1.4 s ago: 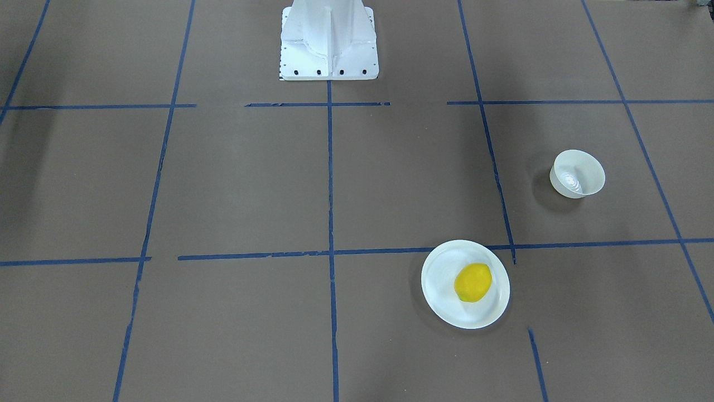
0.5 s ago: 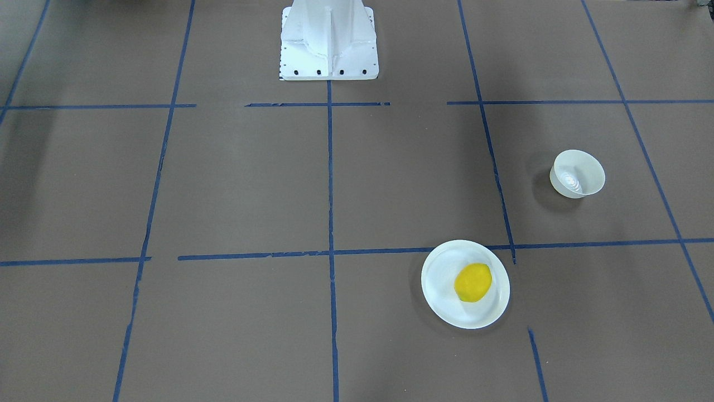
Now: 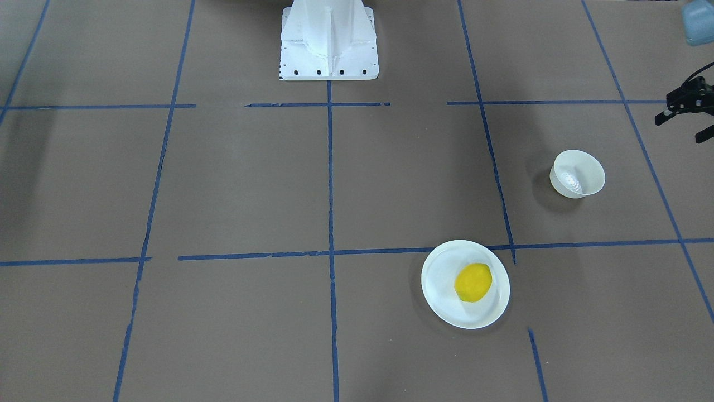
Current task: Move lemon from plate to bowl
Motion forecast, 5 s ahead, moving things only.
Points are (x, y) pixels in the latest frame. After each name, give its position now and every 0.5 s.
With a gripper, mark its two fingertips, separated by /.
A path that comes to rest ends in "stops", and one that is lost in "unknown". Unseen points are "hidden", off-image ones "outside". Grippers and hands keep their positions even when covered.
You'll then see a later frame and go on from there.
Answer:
yellow lemon: (473, 283) (473, 283) (473, 283) (473, 283) (473, 283) (473, 283) (495, 259) (532, 219) (570, 178) (578, 172) (582, 170)
black robot gripper: (657, 122)/(697, 141) (592, 172)/(628, 192) (528, 221)/(560, 243) (464, 270)/(492, 293) (462, 273)/(490, 294) (459, 275)/(487, 294) (479, 252)/(509, 269) (515, 213)/(548, 225) (551, 173)/(587, 181) (559, 167)/(596, 173) (563, 165)/(599, 170)

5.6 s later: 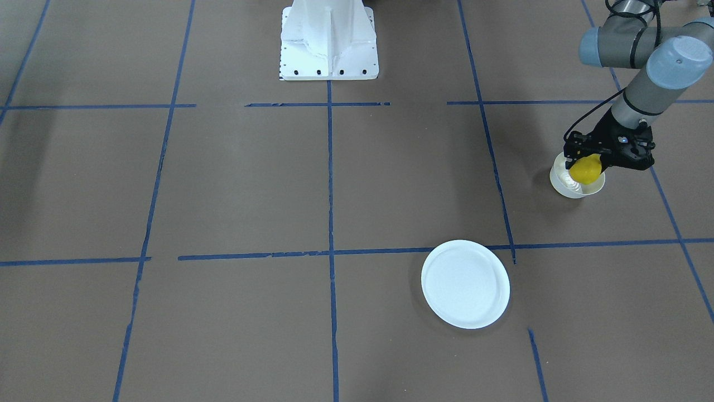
black robot gripper: (568, 164)/(604, 168) (605, 149)/(644, 153) (643, 134)/(683, 139) (669, 124)/(712, 130) outside outside outside outside outside outside outside

